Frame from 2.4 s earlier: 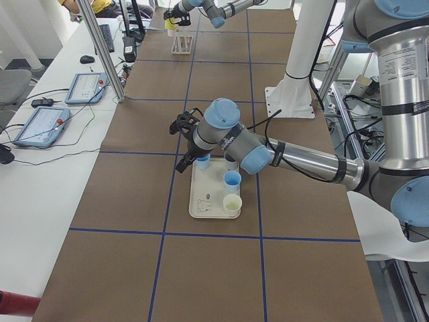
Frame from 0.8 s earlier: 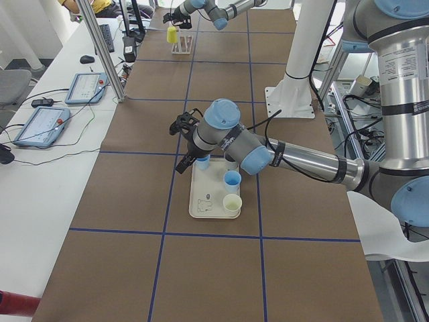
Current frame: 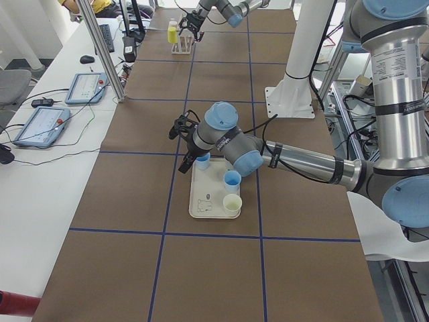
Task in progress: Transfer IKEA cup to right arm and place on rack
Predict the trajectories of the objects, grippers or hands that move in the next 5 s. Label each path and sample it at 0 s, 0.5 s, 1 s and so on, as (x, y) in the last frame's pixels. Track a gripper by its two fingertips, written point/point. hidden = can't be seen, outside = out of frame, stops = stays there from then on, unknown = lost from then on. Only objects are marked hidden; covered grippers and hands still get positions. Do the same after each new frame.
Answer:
light blue cup: (202, 161) (202, 161) (202, 161) (202, 161) (202, 160) (201, 159) (200, 152) (199, 145) (198, 139) (205, 115) (213, 90)
robot's left gripper: (181, 169)/(193, 151) (187, 166)/(196, 148) (194, 165)/(199, 148) (194, 167)/(197, 153) (196, 164)/(198, 157) (197, 163)/(198, 158) (198, 162)/(199, 160) (197, 159)/(198, 159) (200, 133)/(201, 132) (206, 95)/(207, 94) (219, 74)/(219, 73)
robot's right gripper: (191, 44)/(179, 35) (208, 64)/(196, 57) (221, 68)/(208, 64) (225, 67)/(211, 64) (226, 67)/(211, 64) (225, 67)/(211, 64) (225, 68)/(211, 64) (226, 69)/(212, 65) (230, 71)/(215, 68) (235, 71)/(220, 69) (237, 71)/(221, 69)

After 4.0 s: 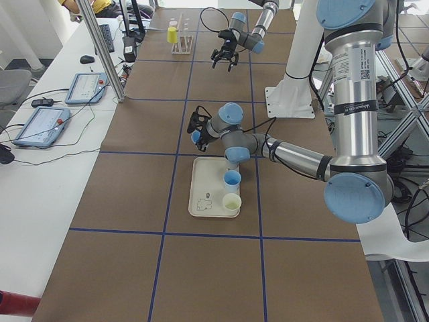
light blue cup: (198, 138) (206, 113) (214, 89) (221, 64) (225, 63) (227, 63) (227, 63) (224, 62) (220, 60) (201, 47) (182, 34)
robot's left gripper: (201, 131)/(201, 130) (207, 93)/(207, 93) (219, 73)/(219, 73) (224, 71)/(224, 71) (226, 73)/(226, 73) (227, 73)/(227, 73) (227, 74)/(227, 73) (228, 73)/(228, 70) (224, 82)/(226, 64) (212, 104)/(216, 87) (196, 144)/(205, 128)
robot's right gripper: (230, 71)/(215, 69) (235, 71)/(220, 69) (237, 71)/(221, 69) (237, 70)/(221, 68) (237, 69)/(221, 67) (237, 68)/(221, 66) (235, 68)/(222, 66) (233, 68)/(221, 66) (227, 66)/(216, 64) (206, 59)/(196, 54) (187, 42)/(179, 35)

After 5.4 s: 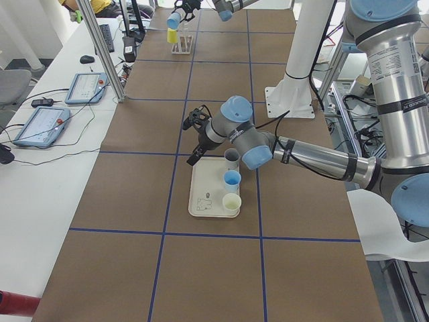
light blue cup: (174, 20) (171, 10) (168, 1) (170, 5) (171, 8) (172, 11) (172, 14) (172, 14) (172, 15) (172, 17) (173, 20)
robot's right gripper: (178, 17)/(172, 9) outside outside (173, 2)/(167, 2) (174, 7)/(169, 7) (176, 9)/(170, 9) stops

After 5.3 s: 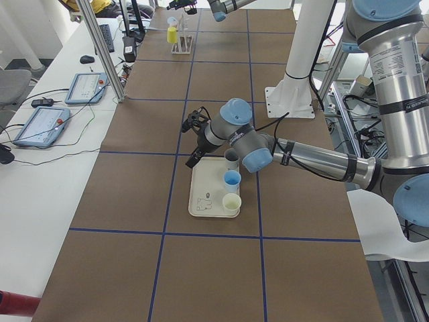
pale cream cup: (232, 204) (232, 204) (232, 204) (232, 204) (232, 204) (232, 204) (232, 204) (232, 204) (231, 203) (229, 200) (219, 184)
robot's left gripper: (188, 165)/(200, 149) (188, 166)/(200, 150) (188, 173)/(199, 157) (199, 202)/(209, 184) (214, 222)/(222, 202) (222, 219)/(230, 200) (224, 218)/(232, 199) (223, 216)/(230, 201) (225, 211)/(227, 206) (226, 207)/(226, 207) (221, 199)/(221, 198)
robot's right gripper: (175, 10)/(168, 9) (180, 14)/(171, 7) (191, 16)/(181, 5) (202, 18)/(191, 11) (207, 25)/(197, 20) (208, 26)/(197, 21) stops

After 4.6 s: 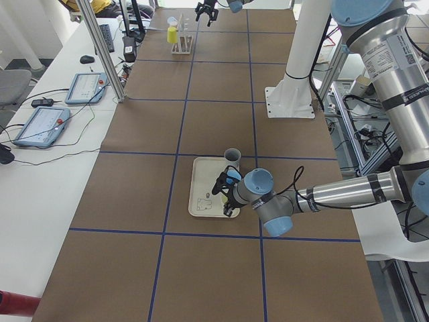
pale cream cup: (229, 200) (217, 181) (205, 153) (196, 119) hidden hidden hidden hidden hidden hidden hidden
robot's left gripper: (226, 206)/(226, 206) (219, 196)/(219, 195) (203, 161)/(203, 160) (198, 106)/(198, 106) (211, 70)/(211, 70) (218, 61)/(218, 61) (220, 58)/(220, 58) stops
robot's right gripper: (208, 27)/(198, 22) (208, 29)/(197, 25) (212, 37)/(199, 34) (216, 47)/(203, 45) (224, 58)/(209, 56) (227, 60)/(212, 58) (229, 60)/(214, 58) stops

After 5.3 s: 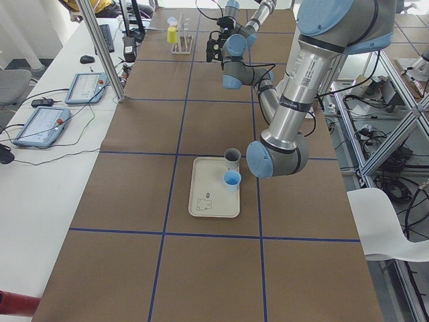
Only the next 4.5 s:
pale cream cup: hidden hidden hidden hidden (179, 17) (182, 11) (185, 5) (185, 8) (185, 11) (186, 13)
robot's left gripper: (222, 60)/(222, 59) (218, 66)/(219, 51) (212, 81)/(214, 63) (204, 105)/(210, 90) (188, 127)/(199, 114) (180, 140)/(194, 127) stops
robot's right gripper: (226, 60)/(215, 59) (226, 60)/(215, 58) (210, 54)/(200, 51) (193, 43)/(183, 38) (184, 21)/(175, 14) (183, 4)/outside (188, 1)/outside (189, 5)/(183, 4) (189, 7)/(183, 6) (188, 8)/(183, 8)

